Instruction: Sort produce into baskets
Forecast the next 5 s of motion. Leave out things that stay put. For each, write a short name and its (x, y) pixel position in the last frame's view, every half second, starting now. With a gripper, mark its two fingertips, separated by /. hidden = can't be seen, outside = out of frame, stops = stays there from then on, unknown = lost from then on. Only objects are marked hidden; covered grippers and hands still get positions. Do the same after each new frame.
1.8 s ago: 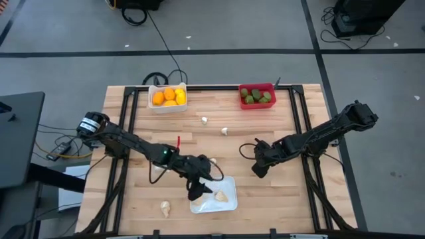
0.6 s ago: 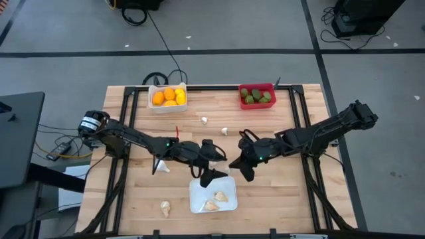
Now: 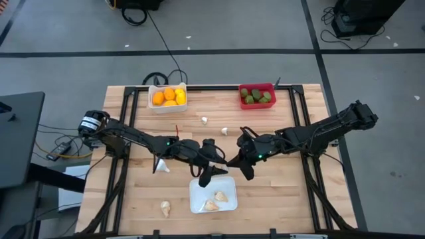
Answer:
small cream garlic piece: (224, 169) hidden hidden hidden hidden (196, 195) (196, 195) hidden hidden hidden hidden
small white garlic clove: (224, 131) hidden hidden hidden hidden (222, 151) (222, 156) (220, 158) hidden hidden hidden
robot's left gripper: (228, 164)/(228, 172) (221, 172)/(221, 176) (209, 186)/(209, 195) (208, 178)/(212, 189) (212, 153)/(216, 162) (224, 141)/(226, 154) (225, 146)/(226, 157) (219, 172)/(218, 177) (209, 174)/(210, 178) (200, 176)/(203, 180) (199, 179)/(201, 184)
robot's right gripper: (227, 165)/(227, 165) (227, 157)/(229, 153) (222, 133)/(228, 128) (223, 132)/(227, 128) (220, 141)/(221, 140) (223, 151)/(223, 150) (223, 155)/(223, 155) (223, 164)/(223, 160) (225, 159)/(228, 153) (255, 144)/(261, 137) (257, 147)/(261, 144)

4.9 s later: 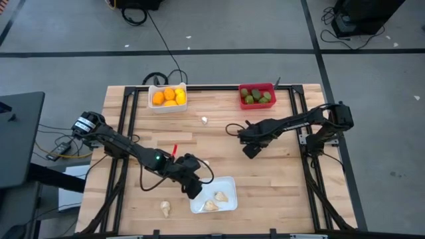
shallow white tray: (213, 195) (213, 195) (213, 195) (213, 195) (213, 195) (213, 195) (214, 195) (214, 195) (210, 190) (203, 182) (201, 180)
beige garlic bulb: (221, 197) (221, 197) (221, 197) (219, 198) (218, 199) (218, 199) (218, 199) (218, 199) (216, 196) (213, 191) (212, 191)
beige garlic bulb: (211, 206) (211, 206) (211, 206) (210, 206) (210, 206) (210, 206) (211, 207) (211, 207) (206, 201) (198, 191) (197, 189)
small cream garlic piece: hidden (196, 195) (196, 195) (195, 195) (195, 195) (196, 195) (196, 196) hidden hidden (185, 181) (185, 181)
small white garlic clove: hidden (227, 173) (229, 184) (229, 191) (228, 193) (229, 193) (230, 193) (230, 193) (226, 189) (219, 183) (217, 181)
small round cream garlic piece: (206, 163) (206, 163) (206, 163) (206, 163) (206, 163) (207, 163) hidden hidden hidden (199, 172) (199, 172)
robot's left gripper: (199, 178)/(202, 183) (196, 179)/(198, 184) (199, 177)/(201, 182) (201, 159)/(204, 164) (207, 161)/(207, 167) (207, 161)/(207, 165) (209, 162)/(209, 162) (206, 189)/(206, 190) (196, 178)/(199, 187) (184, 151)/(190, 160) (174, 151)/(180, 159)
robot's right gripper: (256, 148)/(261, 143) (238, 162)/(238, 161) (231, 189)/(230, 186) (226, 186)/(223, 172) (226, 178)/(225, 165) (227, 179)/(226, 166) (226, 174)/(227, 162) (221, 155)/(225, 147) (221, 156)/(226, 148) stops

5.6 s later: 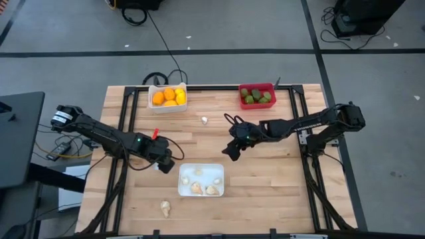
white garlic bulb: (161, 166) hidden (174, 167) (188, 157) (204, 168) (207, 173) (212, 175) stops
robot's left gripper: (159, 157)/(166, 162) (157, 161)/(163, 166) (167, 163)/(170, 167) (183, 151)/(185, 155) (204, 167)/(206, 171) (200, 170)/(204, 178) (165, 192)/(171, 199) (162, 201)/(170, 206) (169, 204)/(172, 207) (169, 212)/(173, 214) (162, 215)/(172, 220)

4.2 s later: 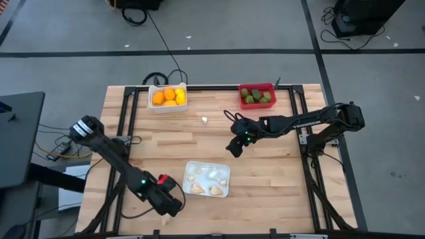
elongated beige garlic bulb: (165, 216) (165, 213) (164, 209) (164, 205) hidden hidden (203, 179) stops
robot's left gripper: (171, 203)/(171, 204) (163, 213)/(171, 217) (162, 216)/(170, 220) (177, 200)/(180, 202) (194, 169)/(197, 172) (195, 159)/(201, 166) (182, 130)/(187, 136) (178, 122)/(184, 128) (176, 119)/(182, 126) (176, 120)/(182, 126) (183, 120)/(188, 127)
robot's right gripper: (226, 149)/(232, 142) (229, 153)/(234, 145) (230, 155)/(235, 147) (230, 157)/(235, 148) (222, 155)/(226, 147) (220, 155)/(224, 146) (208, 134)/(215, 127) (201, 121)/(209, 116) (204, 119)/(208, 115) (203, 126)/(206, 121) (205, 111)/(210, 107)

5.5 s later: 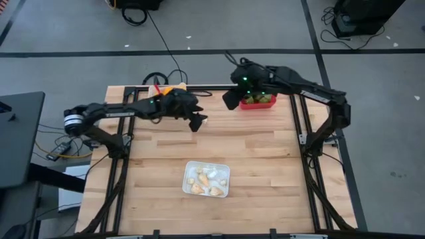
small white garlic clove: (204, 121) hidden hidden hidden hidden (204, 147) (207, 191) stops
robot's left gripper: (203, 110)/(207, 117) (205, 116)/(209, 121) (202, 115)/(207, 120) (201, 118)/(204, 121) (208, 114)/(208, 114) (198, 158)/(198, 158) (193, 174)/(193, 177) (202, 144)/(203, 149) (187, 130)/(187, 131) (169, 123)/(169, 123) (144, 117)/(144, 117)
robot's right gripper: (226, 95)/(232, 91) (228, 110)/(233, 106) (227, 117)/(232, 113) (229, 119)/(234, 115) (229, 122)/(233, 118) (229, 127)/(233, 123) (230, 133)/(235, 127) (251, 123)/(256, 116) (256, 140)/(256, 140) (259, 132)/(259, 132) (264, 123)/(264, 123)

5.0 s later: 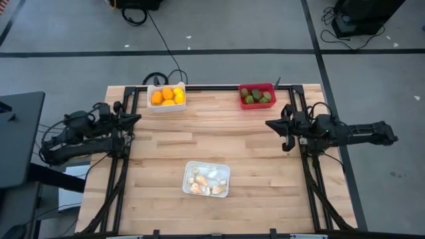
robot's left gripper: (144, 117)/(144, 117) (146, 124)/(146, 124) (146, 126)/(146, 126) (161, 132)/(161, 133) (167, 137)/(167, 137) (168, 133)/(168, 133) stops
robot's right gripper: (264, 123)/(264, 123) (264, 130)/(264, 130) (266, 127)/(266, 127) (266, 128)/(266, 128) (265, 132)/(265, 132) stops

